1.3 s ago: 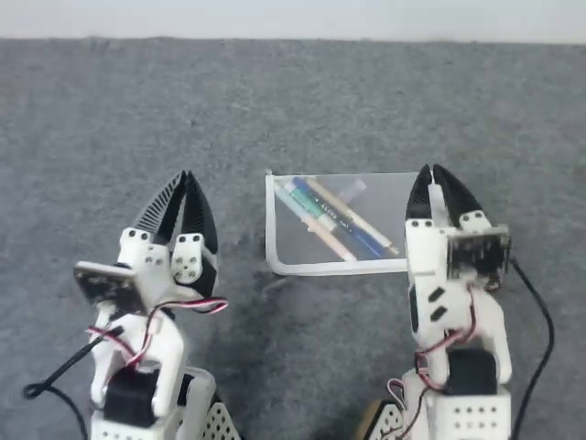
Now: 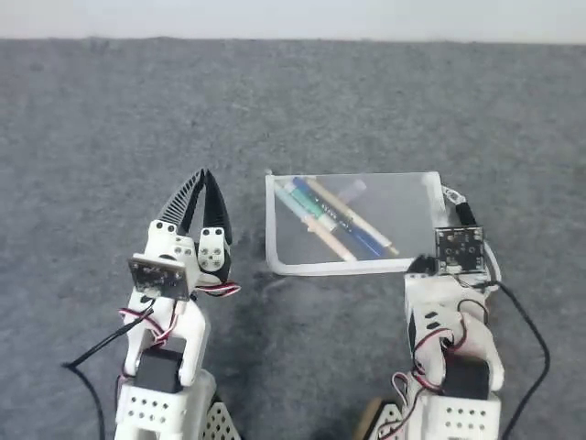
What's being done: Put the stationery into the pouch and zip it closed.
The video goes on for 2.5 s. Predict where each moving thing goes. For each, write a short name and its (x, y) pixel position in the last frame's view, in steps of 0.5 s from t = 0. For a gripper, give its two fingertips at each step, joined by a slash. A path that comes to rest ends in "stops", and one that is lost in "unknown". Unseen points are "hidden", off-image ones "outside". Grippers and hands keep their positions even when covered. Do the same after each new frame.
left gripper: (202, 169)/(208, 170) (205, 210)/(211, 211) (207, 250)/(213, 251) (206, 277)/(213, 278) (205, 289)/(211, 290) (205, 289)/(211, 290)
right gripper: (422, 256)/(430, 257) (420, 287)/(428, 287) (418, 312)/(426, 312) stops

